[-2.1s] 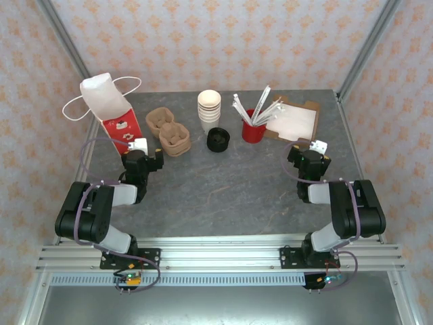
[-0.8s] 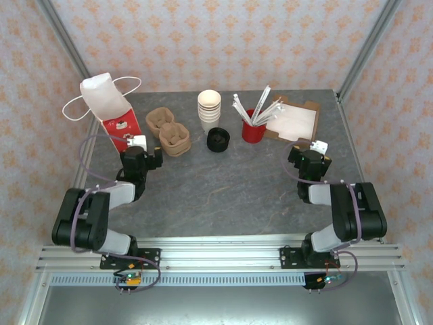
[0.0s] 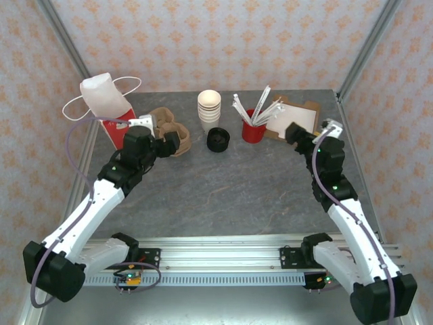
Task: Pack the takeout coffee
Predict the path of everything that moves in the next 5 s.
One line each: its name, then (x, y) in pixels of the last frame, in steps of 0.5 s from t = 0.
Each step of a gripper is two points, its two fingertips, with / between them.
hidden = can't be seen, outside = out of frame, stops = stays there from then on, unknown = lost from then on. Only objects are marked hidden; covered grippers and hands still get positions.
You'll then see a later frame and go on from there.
brown paper cup: (209, 104) (209, 104) (209, 104) (209, 104) (209, 104) (209, 104) (209, 104) (209, 104) (208, 101) (208, 98) (208, 95)
robot's left gripper: (154, 137)/(174, 134) (144, 122)/(165, 120) (181, 112)/(195, 111) (196, 94)/(206, 93) (193, 94)/(201, 94) (193, 95)/(199, 95) (195, 96)/(199, 96) (197, 97)/(199, 97) (197, 95)/(198, 95) (196, 95)/(197, 95) (193, 91)/(194, 91)
robot's right gripper: (295, 124)/(315, 133) (243, 134)/(265, 132) (223, 139)/(242, 135) (225, 142)/(244, 139) (225, 143)/(245, 139) (225, 144)/(244, 140) (225, 145)/(244, 141) (225, 145)/(244, 141) (225, 145)/(244, 141) (225, 146)/(244, 143) (222, 142)/(242, 138)

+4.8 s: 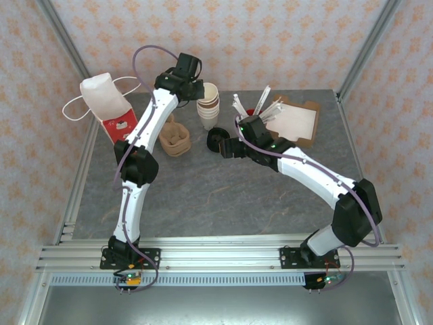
robot's right gripper: (225, 146)/(244, 143) (221, 137)/(241, 134) (223, 123)/(241, 124) (218, 96)/(228, 99) (216, 92)/(225, 95) (217, 95)/(225, 98) (217, 98)/(226, 101) (218, 95)/(227, 97) stops

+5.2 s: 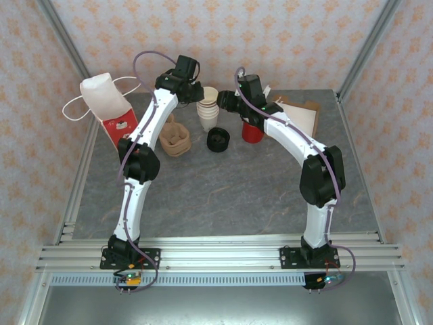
brown paper cup: (208, 101) (207, 101) (206, 101) (207, 101) (207, 100) (206, 81) (193, 141) (218, 179) (220, 183) stops
robot's left gripper: (194, 96)/(198, 95) (195, 96)/(197, 95) (194, 95)/(196, 95) (195, 94)/(197, 94) (196, 93)/(196, 93) (191, 74)/(191, 74) (179, 136)/(179, 136) (209, 172)/(209, 172) (203, 173)/(213, 175) (188, 152)/(203, 152) (186, 154)/(202, 154)
robot's right gripper: (220, 98)/(229, 100) (220, 98)/(229, 100) (220, 99)/(229, 101) (220, 102)/(230, 104) (221, 103)/(231, 105) (229, 98)/(247, 100) (244, 131)/(263, 132) (251, 135)/(270, 136) (249, 137)/(267, 138) (224, 133)/(235, 133) (227, 133)/(232, 133)

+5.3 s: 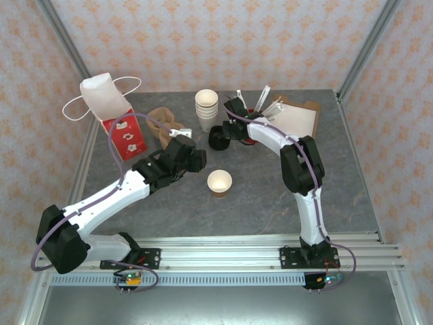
black cup lid: (219, 135) (219, 133) (219, 128) (220, 130) (219, 133) (224, 117) (213, 111) stops
robot's left gripper: (186, 154)/(202, 154) (186, 155)/(201, 155) (184, 154)/(199, 154) (180, 150)/(195, 148) (179, 152)/(194, 150) (174, 140)/(188, 134) (195, 118)/(197, 105) (205, 114)/(205, 99) (206, 115)/(207, 100) (207, 115)/(207, 101) (208, 115)/(209, 104)
robot's right gripper: (228, 133)/(232, 133) (229, 134)/(232, 134) (229, 125)/(232, 126) (231, 129)/(234, 129) (229, 133)/(232, 133) (236, 121)/(238, 122) (217, 117)/(218, 118) (212, 115)/(212, 117) stops

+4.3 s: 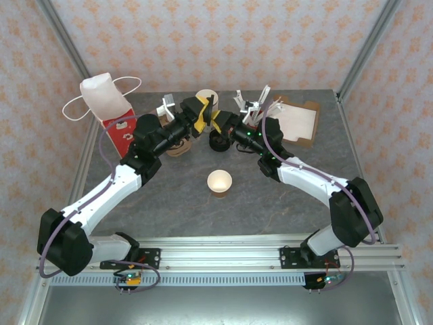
black cup lid: (209, 111) (210, 112) (211, 124) (214, 159) (217, 173) (220, 177) (221, 179) stops
robot's left gripper: (207, 115)/(207, 101) (208, 115)/(208, 102) (205, 121)/(209, 110) (204, 158)/(219, 163) (209, 168)/(223, 176) (213, 171)/(226, 180) (213, 173)/(226, 181) (215, 173)/(228, 181) stops
robot's right gripper: (210, 115)/(211, 117) (210, 115)/(211, 117) (213, 116)/(215, 122) (254, 129)/(272, 136) (258, 145)/(278, 150) (258, 146)/(278, 151) (258, 147)/(278, 152) stops

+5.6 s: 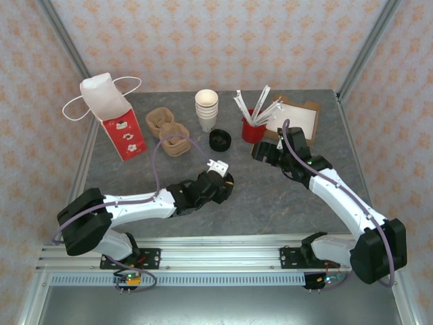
black cup lid: (223, 181) (223, 183) (222, 183) (221, 185) (219, 185) (219, 188) stops
robot's left gripper: (215, 179)/(228, 186) (217, 178)/(231, 185) (219, 177)/(232, 184) (216, 178)/(231, 186) (212, 177)/(230, 185) (210, 182)/(227, 190) (207, 177)/(229, 186) (159, 158)/(182, 155) (155, 162)/(178, 158) stops
robot's right gripper: (256, 150)/(276, 155) (256, 151)/(276, 157) (256, 152)/(276, 157) (256, 153)/(276, 158) (257, 154)/(277, 159) (257, 154)/(277, 158) (255, 156)/(275, 158) (218, 187)/(234, 173) (213, 196)/(227, 177) (214, 196)/(226, 180) (215, 193)/(224, 181)

